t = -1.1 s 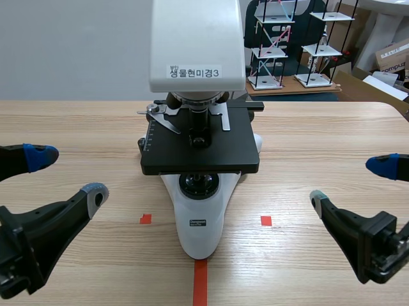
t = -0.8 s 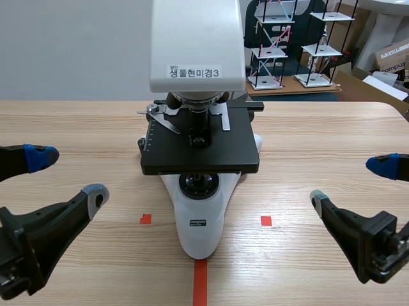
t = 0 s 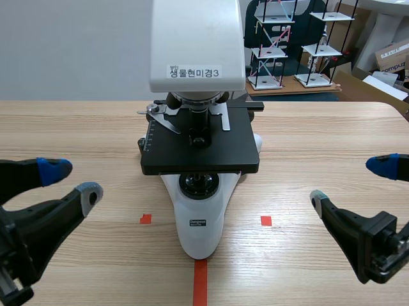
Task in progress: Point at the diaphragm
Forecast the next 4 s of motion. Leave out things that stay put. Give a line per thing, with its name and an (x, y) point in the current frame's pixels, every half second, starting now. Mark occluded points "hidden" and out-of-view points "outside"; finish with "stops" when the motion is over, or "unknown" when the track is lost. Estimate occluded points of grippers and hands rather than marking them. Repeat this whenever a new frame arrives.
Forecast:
robot's left gripper: (75, 175) (112, 225) (158, 214) (189, 203) (198, 199) stops

